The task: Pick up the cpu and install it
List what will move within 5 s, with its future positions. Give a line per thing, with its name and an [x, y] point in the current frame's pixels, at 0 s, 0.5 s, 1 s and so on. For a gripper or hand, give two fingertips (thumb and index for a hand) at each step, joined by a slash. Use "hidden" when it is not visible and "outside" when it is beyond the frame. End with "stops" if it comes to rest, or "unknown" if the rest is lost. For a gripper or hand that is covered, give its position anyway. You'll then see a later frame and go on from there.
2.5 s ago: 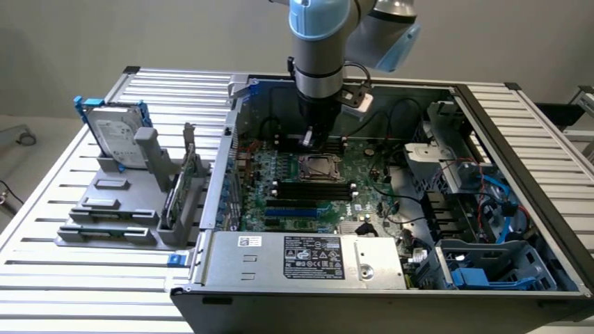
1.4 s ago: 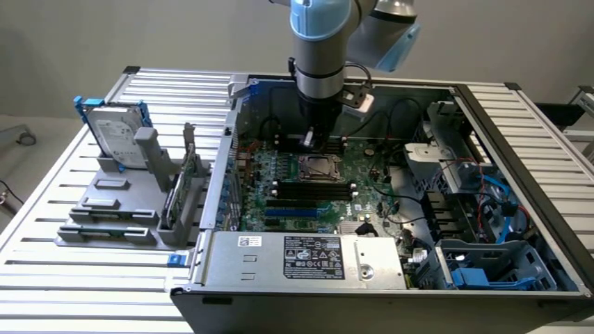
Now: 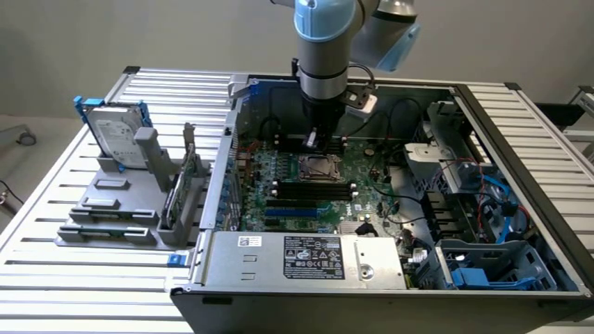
gripper: [324, 153]/[324, 152] [324, 153]/[324, 153] [324, 153]/[325, 153] [325, 153]/[325, 153] [325, 152]/[325, 151] [326, 149]/[326, 149] [322, 152]/[322, 151] [316, 153]/[316, 153] stops

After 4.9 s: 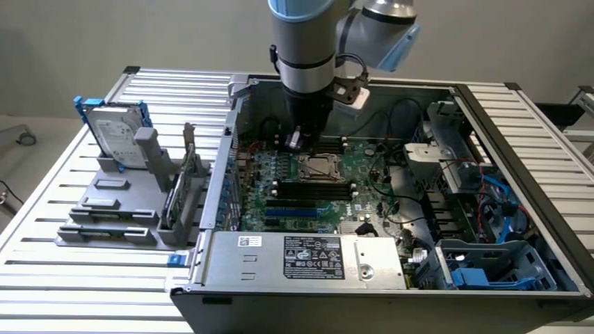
gripper: [312, 154]/[312, 154] [313, 156]/[313, 156] [311, 162]/[311, 161] [307, 163]/[307, 162] [305, 164]/[306, 164] [305, 165]/[305, 165] [305, 166]/[305, 166] [304, 167]/[304, 167] stops

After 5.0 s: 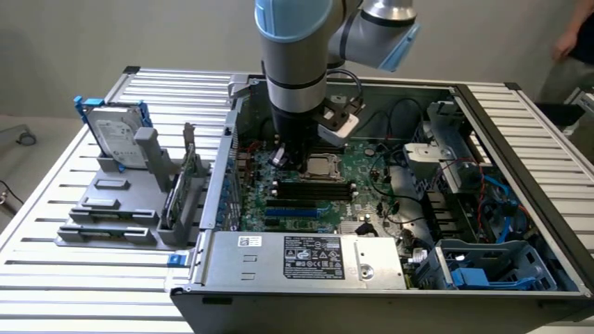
human hand: [556, 59]/[559, 61] [507, 65]/[511, 68] [459, 70]/[464, 75] [411, 75]/[416, 81] outside outside outside outside outside outside outside

